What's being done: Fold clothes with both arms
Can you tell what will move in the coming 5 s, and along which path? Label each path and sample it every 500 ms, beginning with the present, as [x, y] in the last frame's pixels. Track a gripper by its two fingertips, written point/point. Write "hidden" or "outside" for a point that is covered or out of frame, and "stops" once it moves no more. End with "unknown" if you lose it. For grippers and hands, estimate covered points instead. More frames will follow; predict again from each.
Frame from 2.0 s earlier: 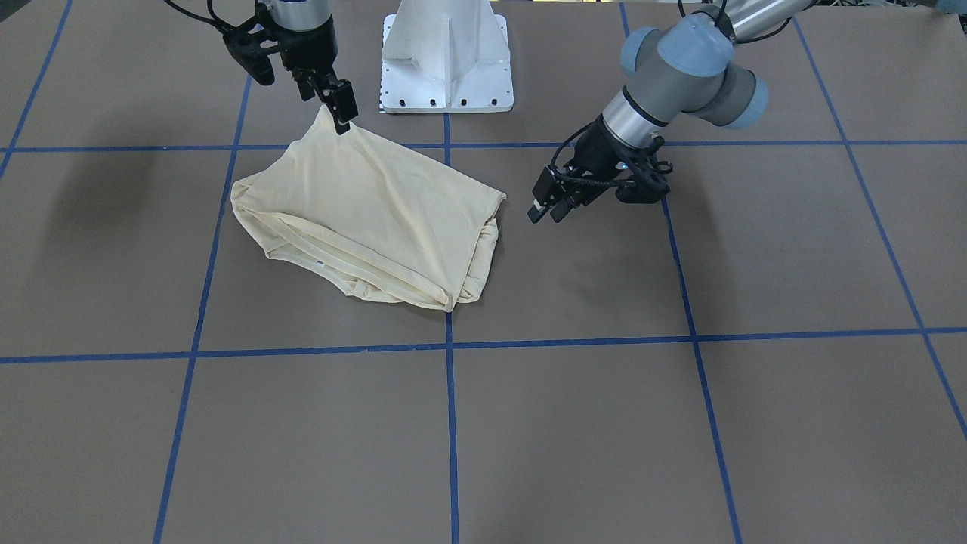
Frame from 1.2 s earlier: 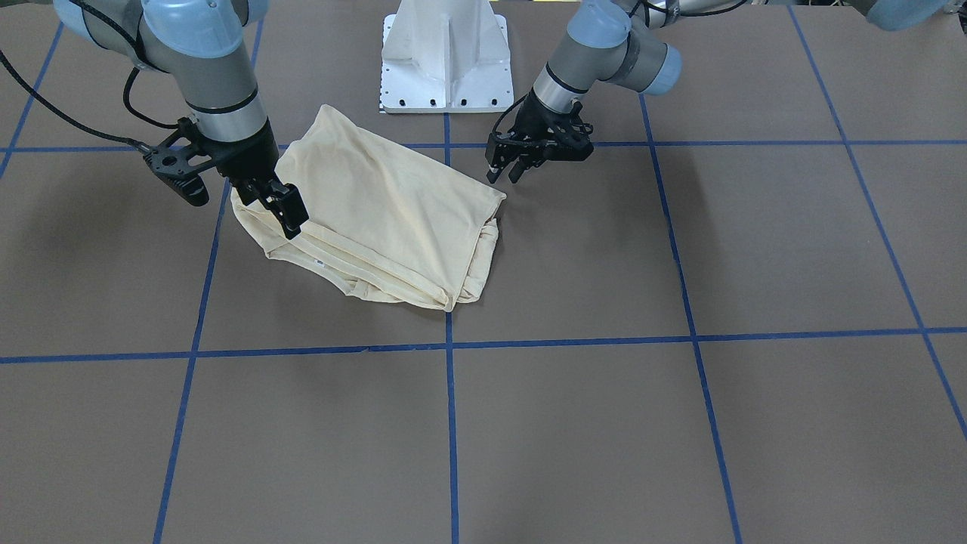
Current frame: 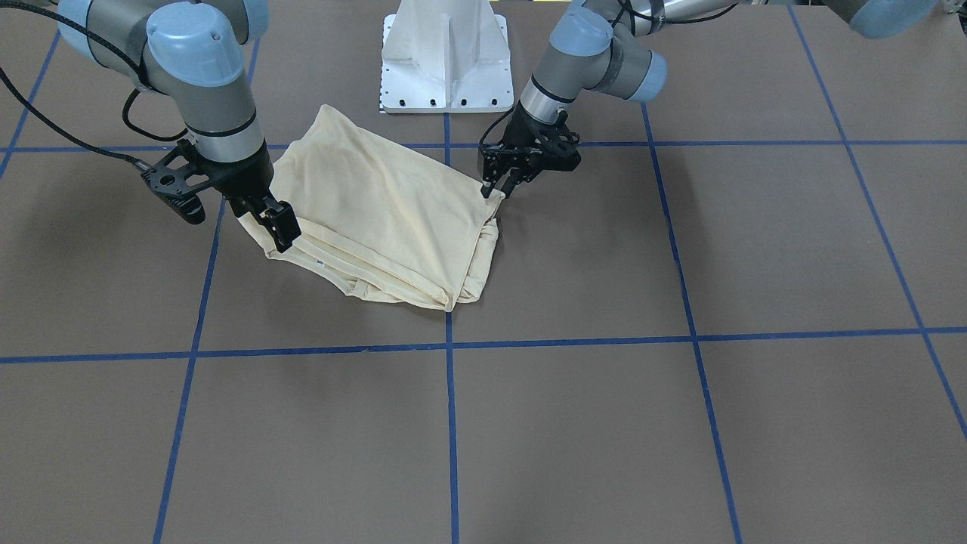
cream T-shirt: [370, 219] [395, 229] [419, 240] [445, 275] [452, 284] stops
robot's left gripper: [501, 198]/[482, 198] [501, 213]/[499, 212] [539, 287]/[537, 286] [541, 374]/[537, 374] [568, 342]/[542, 339] [577, 329]/[552, 326] [576, 327]/[551, 323] [576, 325]/[551, 322] [577, 325]/[551, 322] [574, 322]/[548, 318] [563, 259]/[542, 257]
robot's right gripper: [284, 249]/[245, 216] [283, 251]/[244, 218] [285, 251]/[246, 219] [320, 249]/[280, 221] [377, 224]/[342, 201] [403, 197]/[378, 171] [406, 189]/[385, 162] [405, 188]/[386, 162] [401, 186]/[390, 170] [396, 178]/[395, 177] [390, 170]/[390, 169]

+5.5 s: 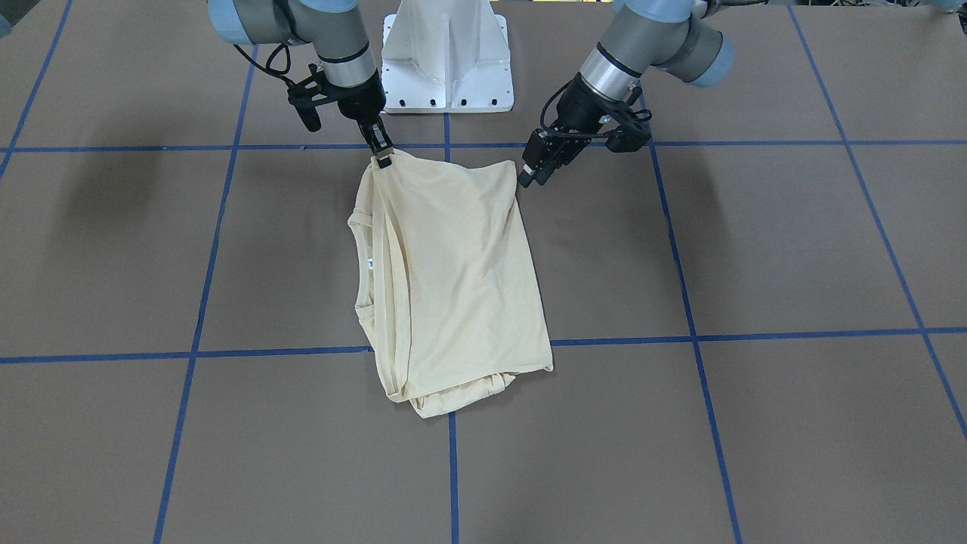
robot's left gripper: [535, 185]/[520, 187] [522, 172]/[509, 175] [514, 168]/[502, 171] [513, 162]/[499, 165] [506, 161]/[501, 162] [503, 156]/[503, 156] [512, 154]/[497, 158] [513, 159]/[496, 163] [514, 164]/[498, 168] [505, 170]/[489, 174] [500, 175]/[498, 176]

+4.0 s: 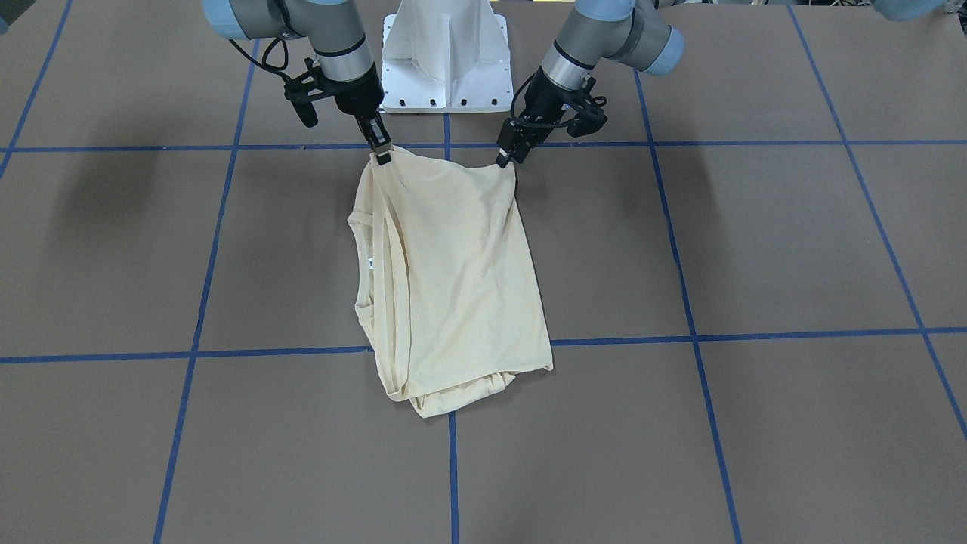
cream T-shirt: [449, 280] [448, 279] [447, 278] [443, 257] [437, 232] [447, 270] [451, 284] [454, 292] stops
robot's left gripper: [514, 163]/[498, 168] [506, 169]/[490, 174] [500, 176]/[497, 177] [498, 146]/[496, 147] [492, 115]/[490, 115] [519, 193]/[518, 193] [538, 277]/[537, 278] [564, 317]/[553, 320] [614, 322]/[571, 331] [694, 298]/[643, 291] [863, 265]/[801, 243]
robot's right gripper: [385, 163]/[384, 162] [383, 162]/[382, 161] [382, 162]/[381, 160] [378, 160]/[378, 159] [361, 125]/[360, 124] [367, 213]/[367, 212] [392, 317]/[391, 315] [407, 365]/[399, 355] [352, 434]/[321, 388] [189, 427]/[147, 388] outside

